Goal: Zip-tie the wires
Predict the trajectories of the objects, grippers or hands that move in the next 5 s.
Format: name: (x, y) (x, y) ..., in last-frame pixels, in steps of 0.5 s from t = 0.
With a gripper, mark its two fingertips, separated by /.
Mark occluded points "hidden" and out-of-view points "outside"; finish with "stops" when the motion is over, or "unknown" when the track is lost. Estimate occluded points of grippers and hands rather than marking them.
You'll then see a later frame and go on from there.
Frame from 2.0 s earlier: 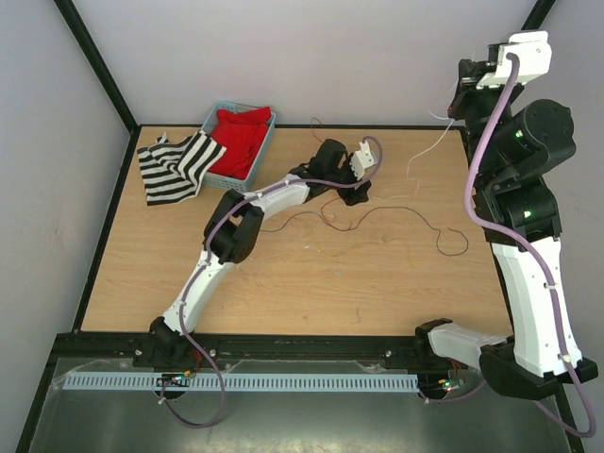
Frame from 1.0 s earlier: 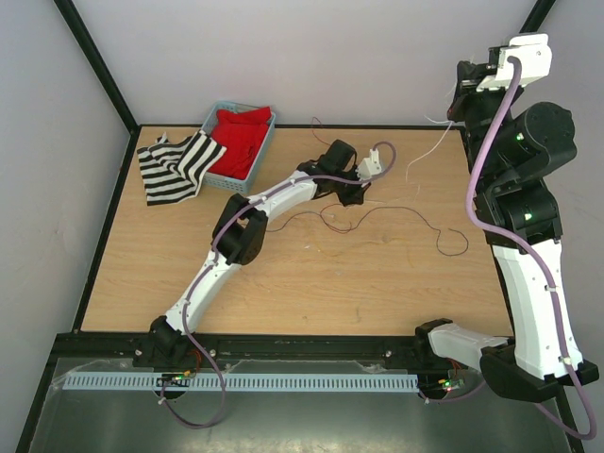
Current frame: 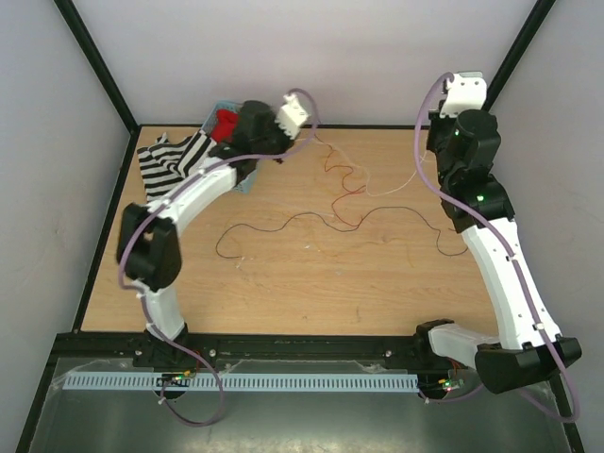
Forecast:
white wire: (375, 187) (348, 205) (326, 221) (326, 228) (326, 235) (326, 239) stops
red wire: (343, 177) (343, 177) (343, 177) (343, 177) (343, 177) (343, 177) (343, 177) (343, 177) (343, 177) (343, 177) (346, 160)
robot's left gripper: (293, 141)/(293, 141) (225, 178)/(226, 178) (208, 224)/(209, 224) (208, 235)/(208, 235) (214, 244)/(214, 244) (216, 248)/(217, 248) (210, 247)/(222, 244) (186, 230)/(215, 219) (187, 191)/(216, 182) (193, 193)/(222, 186) (195, 195)/(224, 188)
robot's right gripper: (443, 116)/(443, 116) (467, 174)/(467, 174) (460, 203)/(460, 203) (450, 216)/(450, 216) (442, 226)/(442, 226) (434, 229)/(436, 230) (427, 216)/(443, 221) (400, 191)/(425, 197) (360, 162)/(382, 165) (339, 169)/(357, 170) (344, 180)/(348, 181)

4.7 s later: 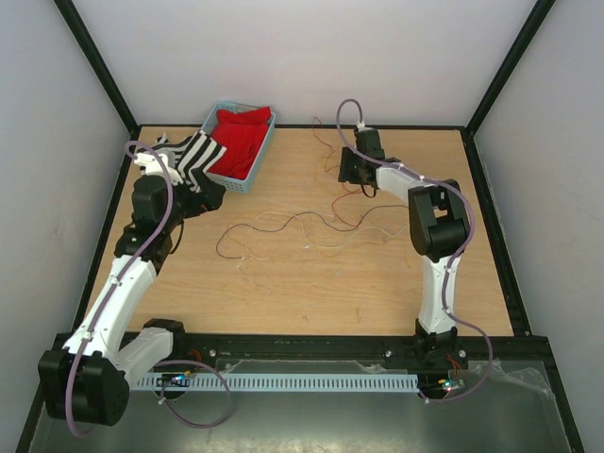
red wire: (343, 177) (349, 146) (358, 118) (373, 104) (387, 90) (379, 106) (366, 128) (364, 135) (367, 136) (369, 141) (371, 149)
yellow wire: (342, 170) (350, 150) (356, 134) (355, 136) stops
robot's left gripper: (194, 194)/(223, 187) (198, 194)/(226, 187) (208, 132)/(229, 129) (282, 123)/(301, 132) (303, 137)/(323, 148) (293, 159)/(312, 172) (310, 156)/(329, 175) (350, 183)/(359, 196) (355, 183)/(364, 196) (333, 184)/(346, 198) (319, 160)/(333, 179)
robot's right gripper: (339, 177)/(355, 179) (347, 172)/(347, 172) (372, 66)/(372, 66) (395, 46)/(395, 46) (398, 45)/(398, 45) (382, 64)/(382, 64) (373, 86)/(373, 86) (374, 95)/(374, 95) (376, 94)/(376, 94) (379, 99)/(379, 99) (381, 104)/(381, 104)

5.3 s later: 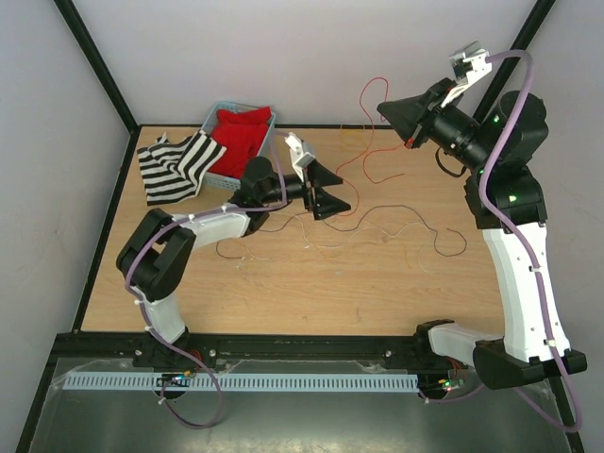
red wire: (370, 146) (374, 143) (375, 143) (374, 148) (374, 153) (341, 201) (327, 220) (327, 224) (327, 227) stops
robot's left gripper: (343, 181)/(350, 204) (354, 196)/(360, 218) (358, 200)/(362, 212) (358, 203)/(358, 203) (295, 190)/(295, 190) (257, 226)/(257, 226) (241, 236)/(241, 236) (238, 240)/(238, 241) (236, 250)/(238, 250) (235, 254)/(239, 255) (224, 249)/(244, 253)
robot's right gripper: (381, 104)/(381, 104) (381, 104)/(381, 104) (381, 104)/(381, 104) (383, 108)/(383, 108) (396, 138)/(396, 138) (399, 190)/(399, 190) (377, 217)/(377, 217) (367, 228)/(367, 228) (366, 228)/(367, 228) (359, 215)/(371, 211) (353, 190)/(378, 183)

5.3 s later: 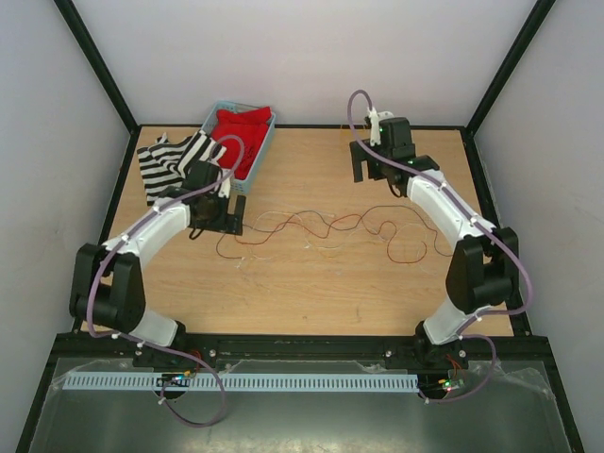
yellow wire: (353, 139) (353, 139) (353, 139) (353, 139) (353, 139) (354, 138) (354, 140) (351, 154) (348, 173) (343, 182) (343, 181)
robot's left gripper: (211, 228)/(241, 232) (201, 205)/(233, 207) (201, 188)/(233, 193) (202, 191)/(234, 195) (203, 192)/(234, 196) (211, 187)/(240, 193) (227, 171)/(251, 180) (253, 182)/(272, 196) (273, 198)/(288, 195) (311, 219)/(317, 202) (324, 211)/(324, 193)
robot's right gripper: (357, 171)/(387, 165) (356, 147)/(383, 144) (346, 150)/(369, 145) (341, 155)/(363, 148) (344, 158)/(356, 153) (351, 152)/(351, 152) (351, 128)/(351, 128) (348, 158)/(348, 158) (354, 179)/(354, 179) (352, 187)/(352, 187) (352, 189)/(352, 189)

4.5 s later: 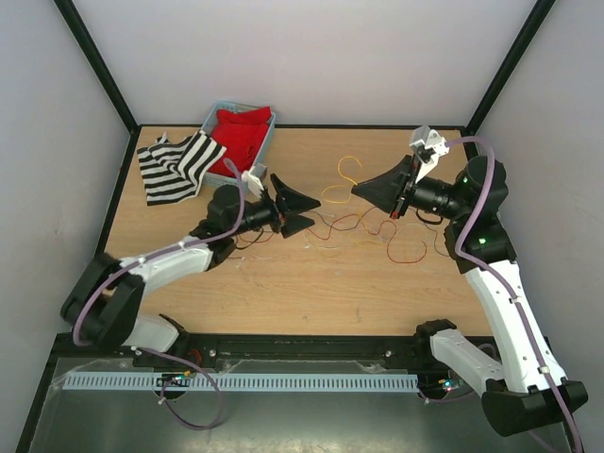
yellow wire: (343, 182) (343, 181) (345, 179) (351, 177) (344, 183) (341, 186) (344, 177) (335, 186) (320, 200) (304, 213) (293, 222)
robot's left gripper: (313, 220)/(318, 202) (324, 210)/(324, 192) (325, 205)/(323, 189) (320, 205)/(320, 192) (326, 203)/(325, 190) (334, 202)/(334, 198) (321, 198)/(321, 198) (295, 202)/(296, 202) (267, 219)/(268, 219) (258, 236)/(258, 236) (247, 239)/(248, 239)
robot's right gripper: (352, 187)/(352, 187) (352, 189)/(352, 189) (352, 189)/(352, 189) (355, 184)/(355, 184) (349, 189)/(349, 189) (345, 192)/(345, 192) (371, 174)/(371, 174) (400, 175)/(400, 175) (370, 211)/(370, 211) (353, 230)/(353, 230) (345, 233)/(345, 233)

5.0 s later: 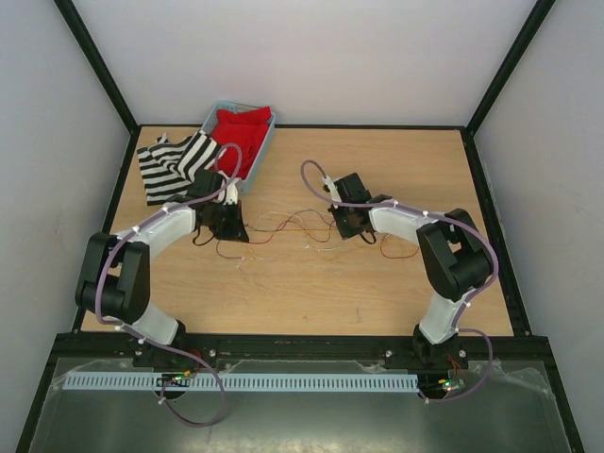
white zip tie: (318, 214) (318, 214) (318, 214) (318, 214) (318, 214) (318, 214) (318, 214) (316, 199) (313, 181) (310, 168) (307, 176)
robot's left gripper: (247, 239)/(247, 239) (241, 240)/(241, 240) (236, 242)/(236, 242) (229, 242)/(237, 242) (210, 227)/(233, 226) (210, 212)/(233, 211) (211, 213)/(235, 212) (212, 213)/(235, 212) (230, 198)/(251, 196) (257, 174)/(268, 179) (279, 158)/(278, 168)
robot's right gripper: (345, 233)/(345, 233) (340, 233)/(344, 231) (336, 225)/(349, 219) (330, 207)/(346, 199) (324, 212)/(337, 205) (326, 213)/(337, 207) (329, 214)/(337, 211) (333, 213)/(334, 212) (331, 199)/(331, 199) (339, 192)/(339, 191) (338, 197)/(338, 196)

